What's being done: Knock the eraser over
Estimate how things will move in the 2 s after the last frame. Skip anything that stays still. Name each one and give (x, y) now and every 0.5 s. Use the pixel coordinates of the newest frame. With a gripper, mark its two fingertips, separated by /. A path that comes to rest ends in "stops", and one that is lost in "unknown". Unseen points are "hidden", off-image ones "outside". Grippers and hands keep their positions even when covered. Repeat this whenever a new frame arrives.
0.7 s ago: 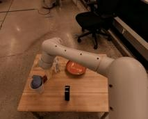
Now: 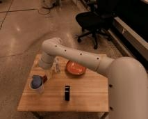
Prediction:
robot's right gripper: (48, 80)/(33, 70) (48, 80)/(33, 70) (48, 80)/(33, 70) (50, 80)/(35, 70) (57, 81)/(44, 71)

